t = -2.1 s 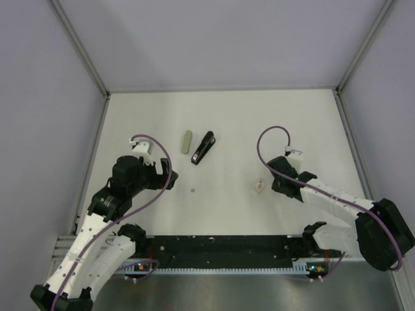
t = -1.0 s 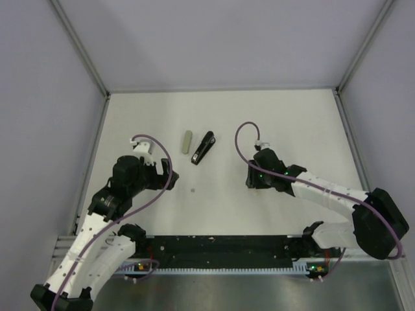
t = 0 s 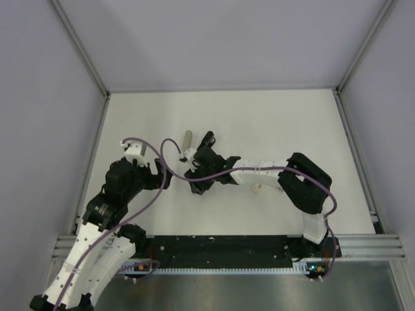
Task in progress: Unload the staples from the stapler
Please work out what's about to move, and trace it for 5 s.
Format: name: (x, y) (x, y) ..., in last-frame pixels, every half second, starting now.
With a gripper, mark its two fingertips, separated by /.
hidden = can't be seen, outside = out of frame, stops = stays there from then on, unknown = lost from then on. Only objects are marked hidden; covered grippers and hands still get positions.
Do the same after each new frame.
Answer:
robot's right gripper: (192, 192)/(197, 185) (191, 195)/(195, 187) (191, 194)/(193, 188) (190, 192)/(192, 189) (191, 190)/(192, 188) (219, 177)/(220, 176) (269, 173)/(270, 173) (281, 180)/(283, 181) (280, 184)/(282, 184) stops

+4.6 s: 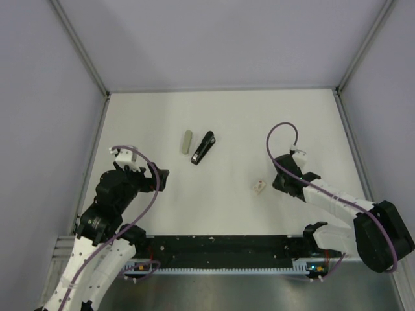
robot's right gripper: (278, 183)/(279, 184) (277, 183)/(279, 183) (277, 181)/(278, 182) (276, 180)/(278, 182) (275, 178)/(281, 181) (283, 189)/(289, 193) (289, 192)/(295, 196) (287, 187)/(292, 191) (285, 187)/(288, 190) stops

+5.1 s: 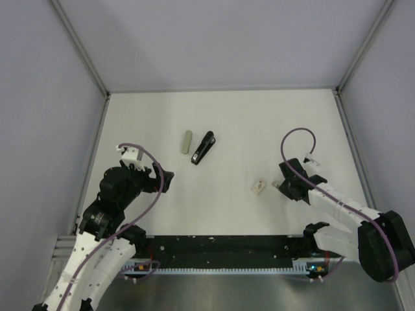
small grey staple strip: (278, 186) (277, 185) (277, 181) (281, 177) (274, 172) (272, 174) (272, 175) (272, 175) (270, 177) (267, 178) (267, 182)
small staple box inner tray: (277, 185) (276, 185) (276, 181) (280, 177) (274, 172) (272, 174) (271, 175) (271, 175) (269, 177) (267, 178) (266, 182)
robot's left gripper: (151, 170)/(173, 173) (152, 170)/(173, 173) (172, 177)/(190, 180) (199, 188)/(216, 188) (214, 187)/(225, 184) (231, 187)/(231, 187) (243, 197)/(243, 197) (253, 196)/(253, 196) (254, 197)/(254, 197) (252, 192)/(252, 192) (249, 189)/(249, 189)
robot's right gripper: (284, 190)/(286, 191) (285, 190)/(285, 190) (286, 185)/(286, 185) (290, 179)/(291, 179) (282, 169)/(283, 169) (281, 173)/(281, 173) (280, 174)/(281, 174) (281, 176)/(281, 176) (278, 176)/(278, 176) (275, 177)/(276, 177) (274, 181)/(274, 181)

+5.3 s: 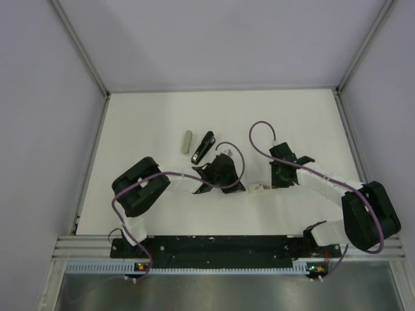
small grey staple strip: (267, 187) (265, 188) (263, 189) (263, 191) (261, 191) (256, 191) (254, 192) hidden hidden hidden hidden
white staple box sleeve with red mark: (256, 188) (254, 189) (253, 190) (252, 191) (250, 192) (244, 192) stops
small staple box inner tray: (266, 187) (264, 188) (263, 189) (263, 191) (261, 191) (256, 191) (253, 192) (251, 193) stops
robot's left gripper: (244, 188)/(244, 188) (243, 187)/(243, 187) (244, 193)/(244, 193) (243, 192)/(243, 192) (233, 191)/(233, 191) (232, 193)/(232, 193) (236, 193)/(236, 193) stops
robot's right gripper: (276, 186)/(276, 186) (274, 188)/(274, 188) (272, 188)/(272, 188) (271, 190)/(271, 190) (270, 190)/(271, 190) (264, 189)/(265, 189) (260, 191)/(261, 191) (254, 193)/(254, 193) (252, 192)/(256, 192) (256, 189)/(260, 189) (258, 188)/(259, 188)

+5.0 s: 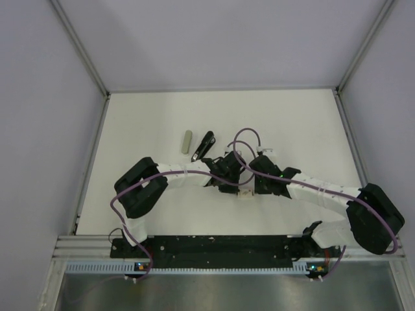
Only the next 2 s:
robot's left gripper: (236, 193)/(236, 193) (236, 193)/(236, 193) (237, 192)/(237, 192) (230, 190)/(234, 191) (206, 167)/(226, 170)
robot's right gripper: (258, 188)/(258, 188) (254, 191)/(254, 191) (253, 191)/(254, 191) (266, 175)/(271, 176) (262, 160)/(286, 161)

